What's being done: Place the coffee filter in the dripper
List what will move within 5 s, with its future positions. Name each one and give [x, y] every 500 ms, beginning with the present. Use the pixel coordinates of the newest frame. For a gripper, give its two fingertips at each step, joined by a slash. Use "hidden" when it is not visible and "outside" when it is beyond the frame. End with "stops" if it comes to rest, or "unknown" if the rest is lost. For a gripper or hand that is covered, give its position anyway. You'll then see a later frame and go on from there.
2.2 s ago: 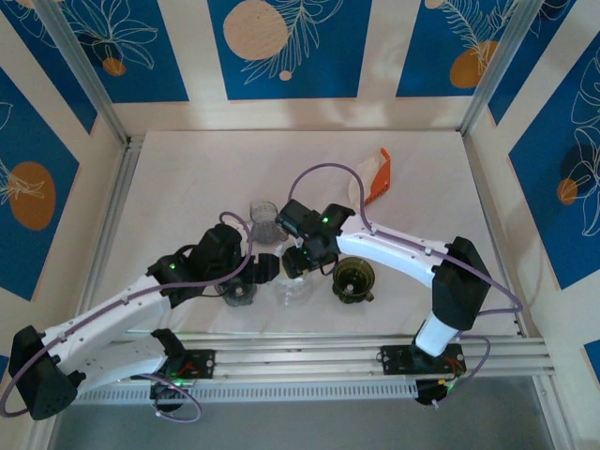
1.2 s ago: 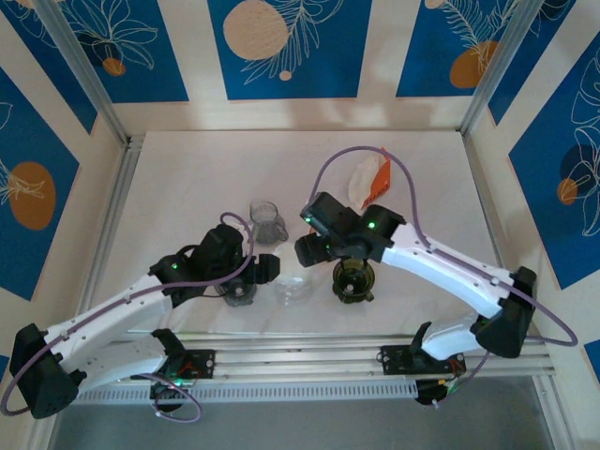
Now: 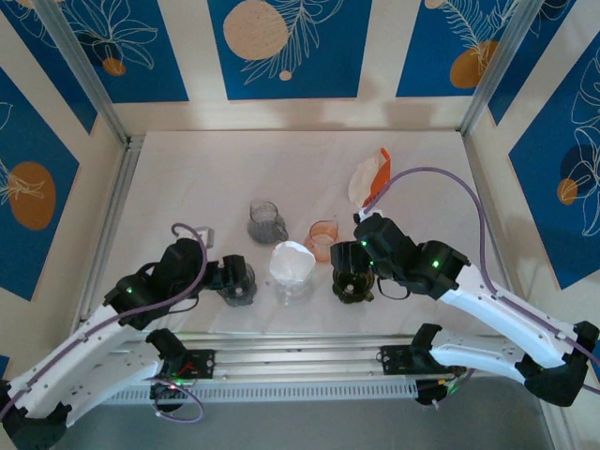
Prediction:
gray plastic dripper: [237, 284] [241, 281] [246, 278] [249, 277] [233, 281] [227, 286] [220, 291] stops
clear dripper with white filter: [292, 265] [292, 265] [292, 265] [292, 265] [292, 265] [292, 265] [292, 265] [292, 265] [292, 265] [290, 264] [283, 257]
olive green dripper: [353, 280] [353, 280] [353, 280] [353, 280] [353, 280] [353, 280] [353, 280] [357, 275] [361, 270] stops
robot's left gripper: [212, 264]/[241, 261] [214, 294]/[240, 286] [229, 283]/[244, 276] [232, 277]/[235, 275] [217, 282]/[218, 281] [199, 295]/[210, 288] [185, 278]/[210, 260] [188, 273]/[214, 255] [187, 267]/[215, 250] stops
robot's right gripper: [337, 250]/[364, 246] [335, 256]/[362, 252] [339, 261]/[365, 257] [339, 261]/[366, 257] [339, 264]/[366, 260] [341, 267]/[367, 264] [324, 292]/[345, 284] [313, 311]/[327, 304] [318, 304]/[331, 300] [306, 302]/[316, 299] [300, 298]/[309, 296]

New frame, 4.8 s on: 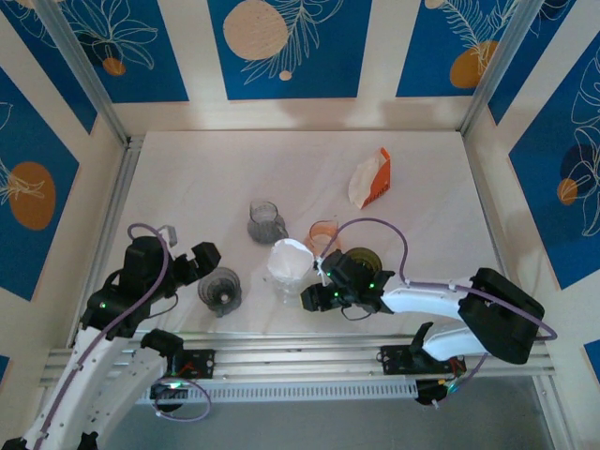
clear dripper with white filter: [290, 262] [273, 248] [255, 233] [238, 215] [225, 206] stops
clear glass pitcher: [291, 283] [276, 270] [260, 255] [243, 238] [233, 232] stops
gray glass pitcher: [266, 223] [266, 222] [264, 218] [258, 207] stops
orange glass pitcher: [322, 241] [319, 239] [316, 238] [316, 238] [316, 238] [316, 238] [316, 238] [316, 238] [316, 240] [313, 251] [305, 279]
robot's left gripper: [187, 266]/[215, 251] [185, 266]/[213, 251] [183, 268]/[211, 253] [181, 269]/[209, 253] [181, 270]/[209, 255] [182, 273]/[210, 258] [184, 278]/[212, 262] [193, 281]/[219, 265] [197, 282]/[223, 267] stops
robot's right gripper: [303, 299]/[313, 297] [292, 292]/[300, 289] [271, 274]/[279, 272] [253, 258]/[261, 256] [241, 250]/[249, 248] [246, 260]/[258, 257] [267, 262]/[284, 258] [307, 213]/[330, 212] [302, 204]/[323, 206] [299, 230]/[319, 233] [289, 259]/[310, 261]

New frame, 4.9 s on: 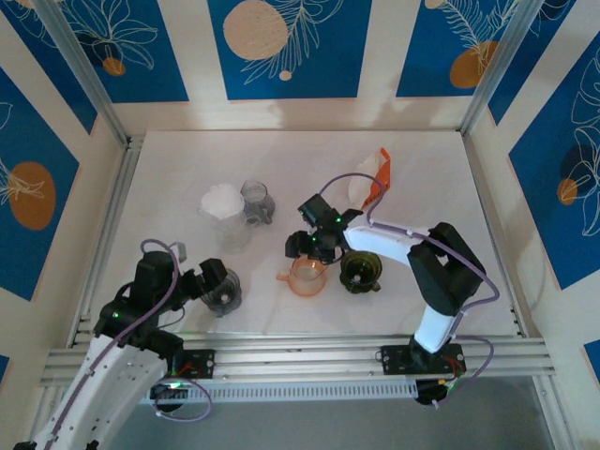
olive green dripper: [361, 270] [361, 270] [361, 270] [361, 270] [360, 269] [346, 254] [319, 247] [304, 264] [304, 269] stops
robot's left gripper: [197, 282]/[223, 268] [199, 283]/[224, 269] [199, 282]/[224, 268] [201, 282]/[226, 267] [201, 282]/[226, 267] [205, 266]/[230, 253] [215, 256]/[237, 245] [216, 260]/[237, 249] [216, 262]/[238, 250] [216, 262]/[238, 251] [234, 261]/[256, 253]
robot's right gripper: [291, 253]/[311, 255] [286, 256]/[310, 257] [327, 255]/[353, 256] [371, 264]/[389, 270] [373, 265]/[377, 266] [372, 249]/[373, 249] [326, 246]/[327, 246] [319, 255]/[320, 255] [319, 261]/[320, 261] [310, 262]/[331, 262] [352, 208]/[371, 213]

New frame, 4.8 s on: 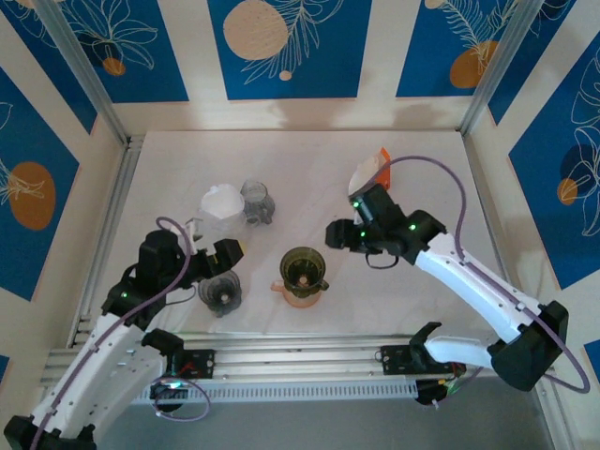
robot's left gripper: [223, 258]/[244, 248] [232, 260]/[255, 252] stops
robot's right gripper: [330, 237]/[351, 239] [367, 186]/[383, 192] [370, 175]/[383, 180] [374, 177]/[381, 179] [376, 179]/[379, 179] [374, 178]/[376, 178] [369, 176]/[379, 176] [355, 164]/[365, 163] [355, 177]/[361, 176] stops

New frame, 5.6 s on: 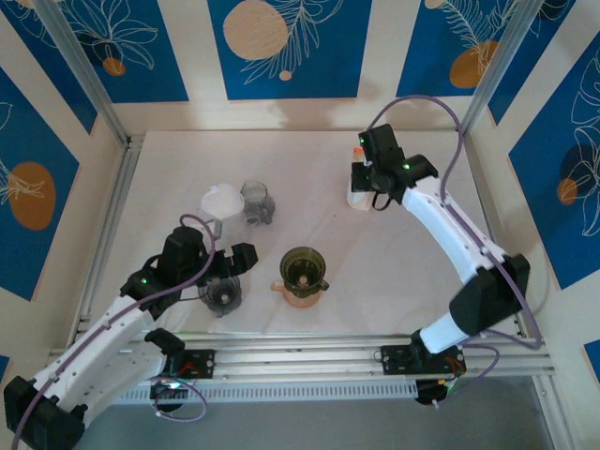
white paper coffee filter: [355, 187] [338, 240] [312, 273] [303, 268] [294, 263] [292, 262] [292, 262] [297, 264] stops
robot's left gripper: [231, 260]/[256, 253] [231, 261]/[256, 254] [233, 263]/[257, 256] [239, 261]/[262, 256] [248, 257]/[269, 253] [247, 255]/[269, 252] [243, 256]/[266, 252] [248, 255]/[271, 252] [260, 257]/[281, 255] [267, 266]/[283, 265] [268, 270]/[285, 269]
robot's right gripper: [364, 176]/[364, 176] [348, 230]/[348, 230] [322, 256]/[322, 256] [319, 258]/[319, 258] [310, 245]/[329, 247] [291, 248]/[314, 244] [292, 248]/[303, 245] [305, 244]/[306, 244] [312, 252]/[313, 252] stops

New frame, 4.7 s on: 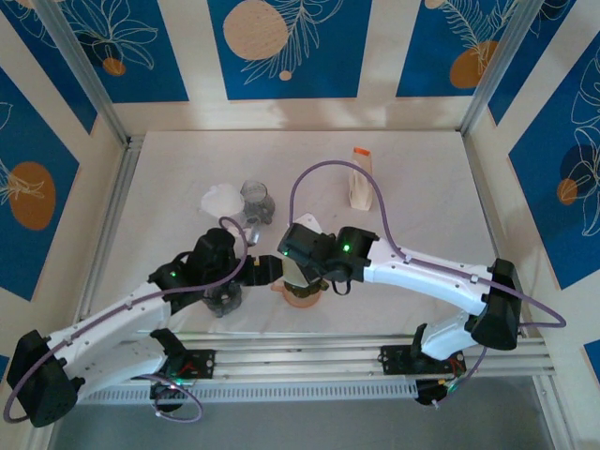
robot's right gripper: [315, 254]/[315, 254] [311, 257]/[322, 251] [320, 251]/[322, 249] [316, 256]/[325, 252] [308, 256]/[331, 247] [310, 250]/[335, 241] [301, 258]/[324, 248] [307, 254]/[328, 246] [302, 262]/[325, 253] [301, 274]/[324, 263] [301, 274]/[323, 263]

